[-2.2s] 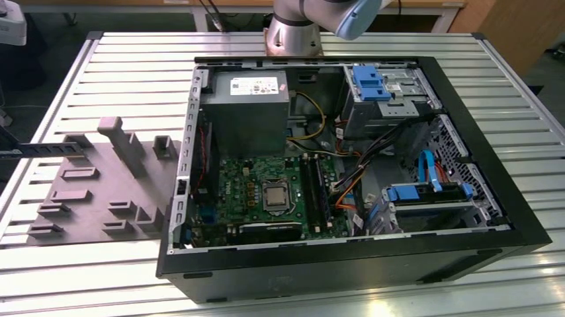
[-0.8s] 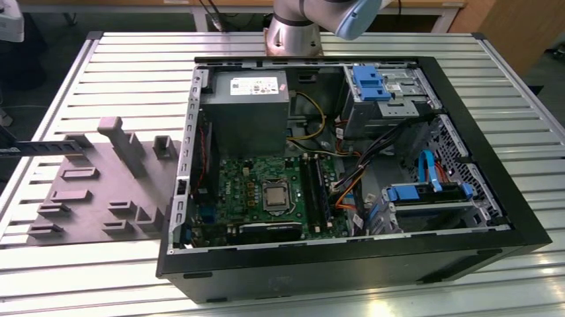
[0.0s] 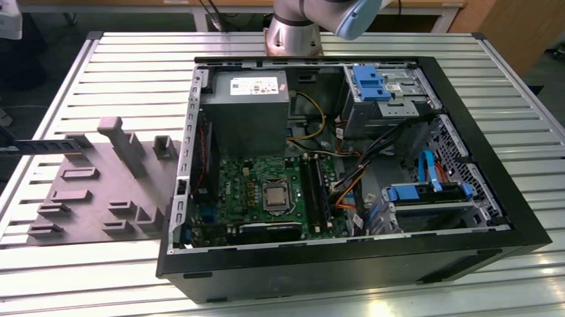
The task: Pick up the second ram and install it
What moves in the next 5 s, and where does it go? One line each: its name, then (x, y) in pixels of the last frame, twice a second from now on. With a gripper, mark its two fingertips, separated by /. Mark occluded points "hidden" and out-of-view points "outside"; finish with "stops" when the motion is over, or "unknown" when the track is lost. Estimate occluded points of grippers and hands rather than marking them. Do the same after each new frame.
RAM stick: (21, 147) (21, 147) (20, 146) (19, 145) (19, 144) (18, 143) (18, 143) (17, 142) (15, 140) stops
gripper: (4, 149)/(4, 150) (3, 148)/(3, 149) (3, 147)/(2, 148) (2, 146)/(1, 148) (1, 146)/(0, 147) (0, 145)/outside outside outside outside stops

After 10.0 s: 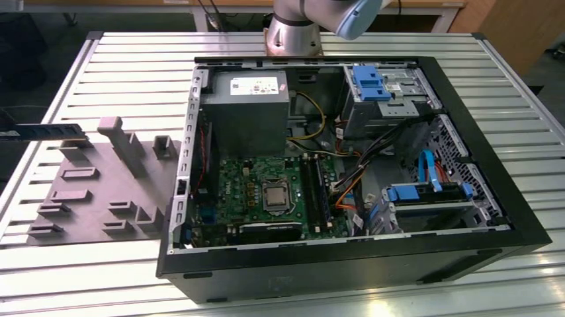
RAM stick: (21, 132) (26, 132) (31, 132) (36, 132) (41, 132) (44, 132) (47, 131) (50, 131) (53, 131) (56, 131) (59, 131)
gripper: (4, 133)/(3, 134) (9, 133)/(8, 134) (14, 133)/(13, 134) (18, 133)/(18, 134) (23, 132)/(22, 134) (27, 132)/(26, 134) (31, 132)/(30, 133) (34, 132)/(33, 133) (37, 132)/(36, 133) (39, 132)/(39, 133) (42, 132)/(42, 133)

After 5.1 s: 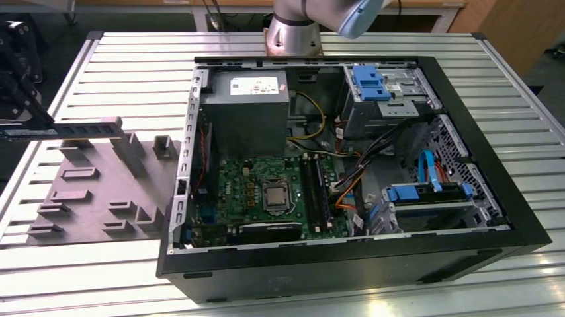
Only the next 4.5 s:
RAM stick: (59, 131) (62, 131) (64, 131) (67, 131) (69, 130) (71, 130) (74, 130) (75, 130) stops
gripper: (43, 132)/(42, 133) (46, 131)/(46, 133) (50, 131)/(49, 133) (52, 131)/(51, 133) (54, 131)/(53, 132) (57, 131)/(56, 132) (59, 131)/(58, 132) (61, 131)/(60, 132) stops

